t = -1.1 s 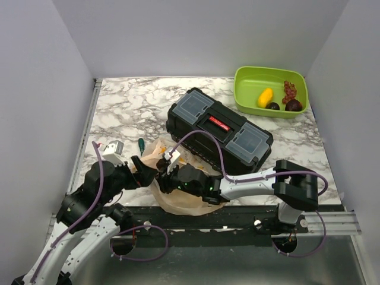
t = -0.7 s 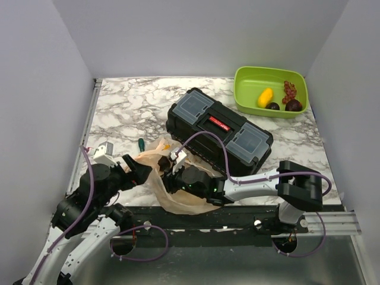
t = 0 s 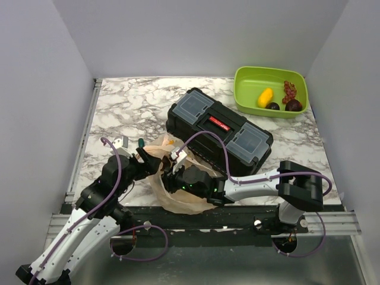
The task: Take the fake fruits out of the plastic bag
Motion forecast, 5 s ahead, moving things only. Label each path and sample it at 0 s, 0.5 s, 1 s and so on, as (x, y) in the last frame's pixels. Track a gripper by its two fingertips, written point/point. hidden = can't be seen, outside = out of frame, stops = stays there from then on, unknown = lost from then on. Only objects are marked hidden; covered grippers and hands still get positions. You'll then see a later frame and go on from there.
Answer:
translucent orange plastic bag: (179, 176) (177, 177) (176, 177) (175, 177) (176, 176) (176, 176) (175, 176) (175, 176) (175, 175) (174, 172) (166, 166)
dark purple plum: (166, 162) (164, 162) (164, 163) hidden hidden hidden (162, 163) (161, 162) (160, 159) (168, 150) (183, 141)
robot's left gripper: (146, 163)/(160, 159) (150, 164)/(151, 164) (151, 167)/(151, 167) (150, 168)/(150, 168) (150, 169)/(150, 169) (150, 169)/(150, 169) (150, 169)/(150, 169) (150, 169)/(150, 169) (149, 166)/(149, 166) (146, 157)/(146, 157) (136, 140)/(136, 140)
robot's right gripper: (155, 180)/(158, 177) (156, 178)/(162, 174) (158, 171)/(171, 163) (152, 170)/(169, 160) (151, 167)/(165, 158) (155, 167)/(164, 160) (154, 165)/(164, 159) (155, 168)/(165, 161) (156, 166)/(165, 158) (162, 156)/(171, 148) (178, 146)/(189, 140)

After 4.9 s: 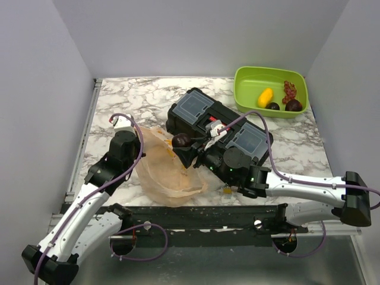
translucent orange plastic bag: (169, 167) (151, 160) (146, 155) (143, 155) (141, 156) stops
dark purple plum: (181, 141) (193, 136) (204, 125) (215, 112) hidden hidden hidden hidden (278, 102) stops
robot's left gripper: (139, 143)/(139, 143) (119, 134)/(119, 134) (106, 130)/(130, 122) (114, 107)/(140, 107) (148, 113)/(170, 122) (147, 117)/(169, 128) (145, 115)/(168, 127) (144, 115)/(168, 126) (145, 115)/(168, 126) (147, 116)/(170, 126) (123, 111)/(149, 121)
robot's right gripper: (175, 147)/(186, 140) (187, 140)/(198, 135) (197, 126)/(210, 123) (226, 105)/(239, 107) (267, 97)/(277, 103) (279, 99)/(288, 107) (281, 97)/(288, 104) (279, 98)/(288, 107) (278, 99)/(291, 111) (269, 108)/(284, 118) (275, 95)/(293, 99)

